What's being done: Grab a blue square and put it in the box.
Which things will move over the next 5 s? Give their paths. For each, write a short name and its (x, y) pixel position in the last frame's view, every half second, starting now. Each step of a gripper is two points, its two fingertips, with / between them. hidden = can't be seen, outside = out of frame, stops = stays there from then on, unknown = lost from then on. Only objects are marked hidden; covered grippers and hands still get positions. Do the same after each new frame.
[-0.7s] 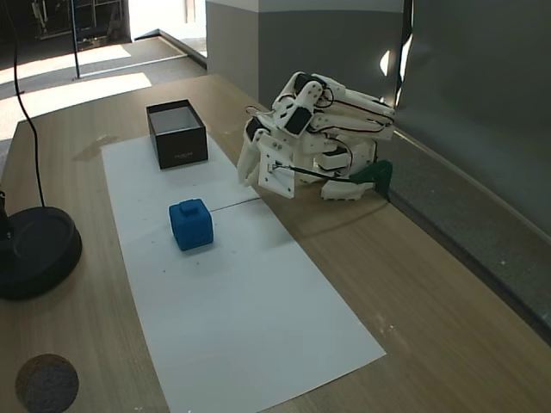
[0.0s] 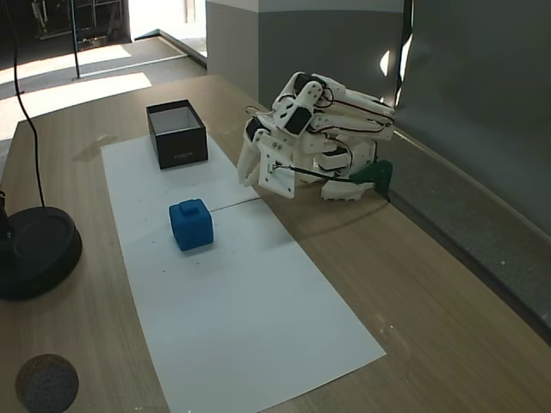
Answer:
blue cube: (191, 225) (191, 225) (191, 225) (191, 225) (193, 223) (188, 179) (164, 60) (172, 96) (174, 118) (172, 132) (171, 134)
gripper: (243, 185)/(243, 185) (226, 175)/(214, 165) (230, 160)/(198, 146) (225, 191)/(173, 207) (215, 215)/(169, 234) (191, 197)/(169, 202) (176, 55)/(164, 44) (180, 103)/(167, 96) (180, 116)/(163, 108) (165, 94)/(164, 93) (186, 21)/(186, 21)

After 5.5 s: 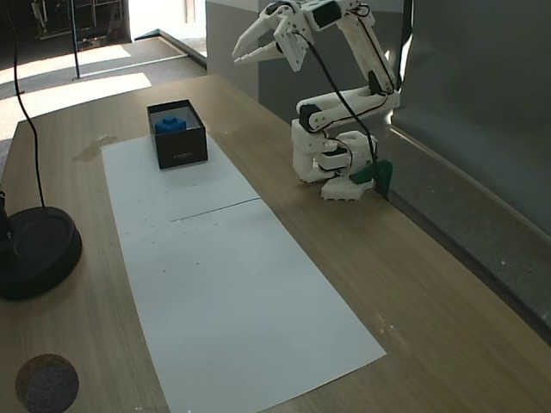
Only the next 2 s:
gripper: (232, 59)/(232, 59) (237, 96)/(237, 96) (225, 169)/(225, 169) (247, 192)/(247, 192) (248, 192)/(248, 192)

